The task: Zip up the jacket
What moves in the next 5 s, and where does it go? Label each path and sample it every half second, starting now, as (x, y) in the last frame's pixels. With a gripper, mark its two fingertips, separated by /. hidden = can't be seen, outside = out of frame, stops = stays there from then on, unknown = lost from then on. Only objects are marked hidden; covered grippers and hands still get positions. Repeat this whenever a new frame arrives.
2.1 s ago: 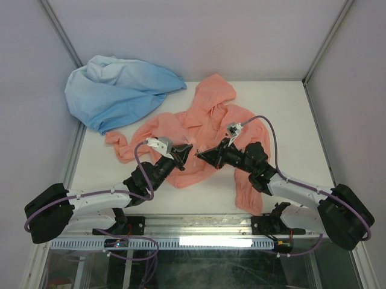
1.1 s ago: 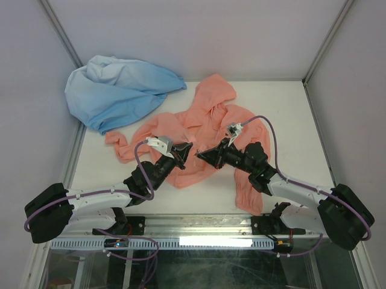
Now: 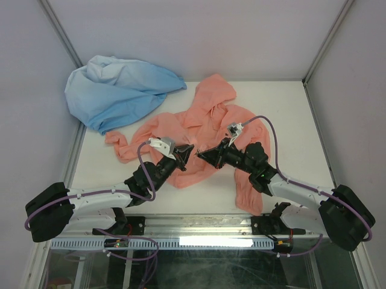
robot's left gripper: (192, 144)/(193, 144) (193, 146)/(193, 146) (192, 149)/(192, 149) (192, 152)/(192, 152) (192, 150)/(192, 150) (194, 151)/(194, 151) (194, 152)/(195, 152) (195, 153)/(195, 153) (196, 158)/(196, 158) (192, 155)/(193, 156) (187, 152)/(192, 155)
robot's right gripper: (198, 154)/(198, 154) (199, 154)/(199, 154) (200, 150)/(200, 150) (200, 152)/(200, 152) (202, 163)/(202, 163) (201, 161)/(201, 161) (201, 159)/(201, 159) (201, 159)/(201, 159) (201, 160)/(201, 160) (199, 158)/(199, 158) (197, 160)/(197, 160)

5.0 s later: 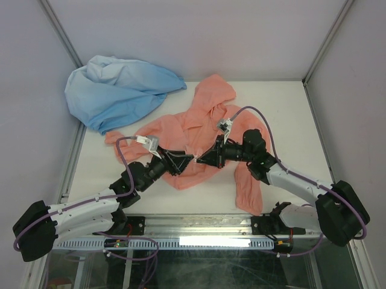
robot's left gripper: (187, 152)/(192, 155) (189, 153)/(191, 154) (191, 156)/(191, 156) (192, 154)/(192, 154) (191, 156)/(191, 157) (184, 157)/(187, 157) (187, 157)/(187, 157) (191, 158)/(191, 158) (191, 160)/(191, 160) stops
robot's right gripper: (197, 160)/(197, 160) (195, 160)/(195, 160) (195, 161)/(195, 161) (195, 155)/(195, 155) (195, 155)/(195, 155) (193, 158)/(193, 158) (191, 158)/(191, 158) (191, 152)/(191, 152) (198, 154)/(202, 148) (199, 175)/(204, 170) (194, 168)/(195, 166)

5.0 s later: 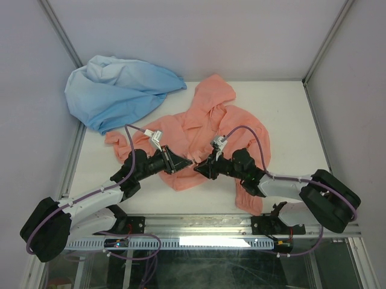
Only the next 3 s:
robot's left gripper: (192, 161)/(192, 161) (188, 166)/(188, 166) (195, 176)/(195, 176) (192, 188)/(192, 188) (177, 183)/(177, 183) (162, 177)/(162, 177) (144, 162)/(159, 158)
robot's right gripper: (194, 168)/(195, 166) (194, 163)/(194, 163) (190, 148)/(190, 148) (214, 119)/(214, 119) (260, 84)/(260, 84) (261, 92)/(261, 92) (259, 107)/(269, 108)

